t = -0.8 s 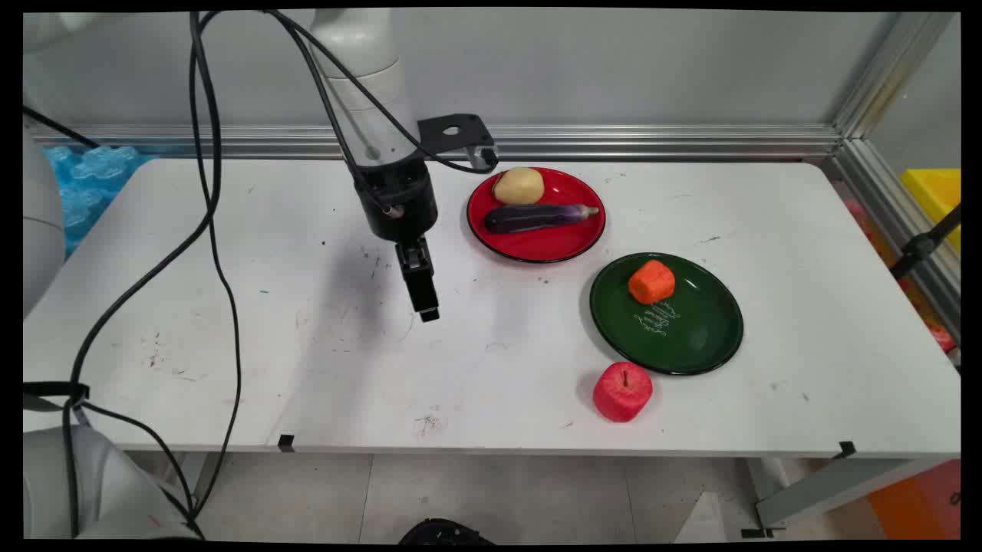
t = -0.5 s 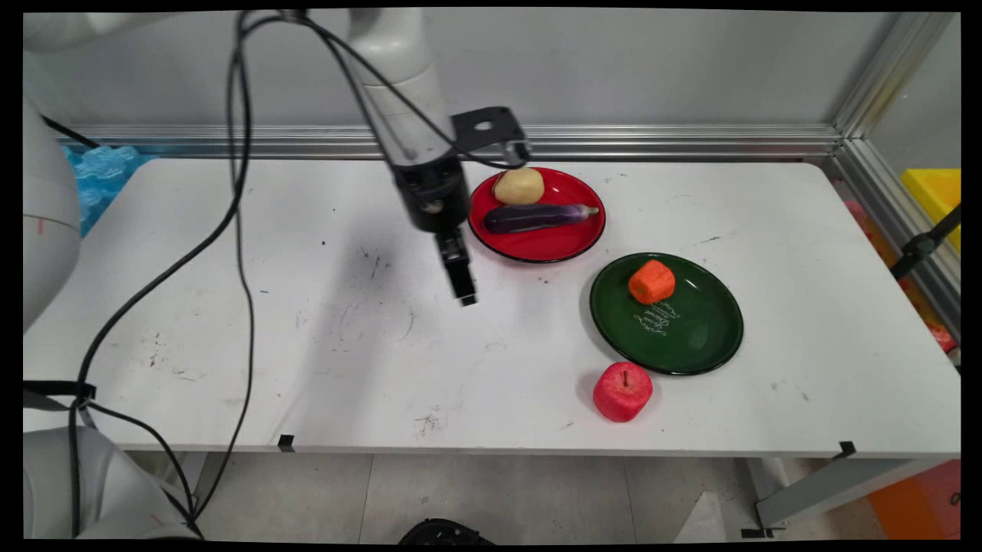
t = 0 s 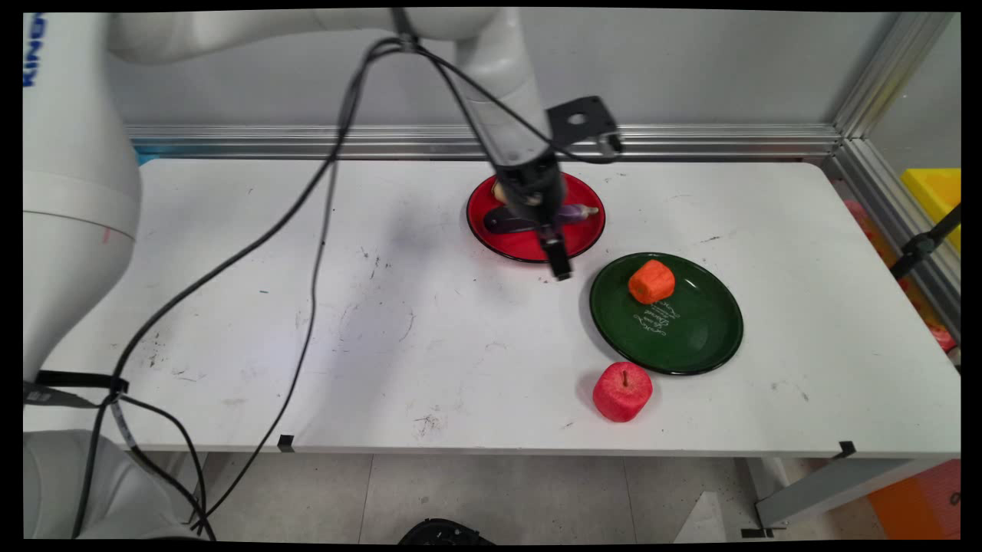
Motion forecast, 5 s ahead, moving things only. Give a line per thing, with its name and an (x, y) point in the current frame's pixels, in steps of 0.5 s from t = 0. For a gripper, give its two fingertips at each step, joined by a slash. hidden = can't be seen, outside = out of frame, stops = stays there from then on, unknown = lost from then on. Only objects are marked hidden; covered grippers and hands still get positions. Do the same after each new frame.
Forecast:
orange carrot chunk: (652, 282) (652, 282) (652, 282) (654, 279) (656, 276) (643, 261) (615, 234) (581, 222) (550, 222) (536, 227) (533, 233)
gripper: (563, 276)/(551, 242) (629, 277)/(617, 245) (661, 288)/(648, 256) (668, 288)/(657, 260) (673, 285)/(662, 264) (661, 271)/(651, 252) (632, 243)/(622, 224) (595, 232)/(587, 213) (562, 232)/(555, 214) (548, 237)/(541, 219) (545, 245)/(538, 224)

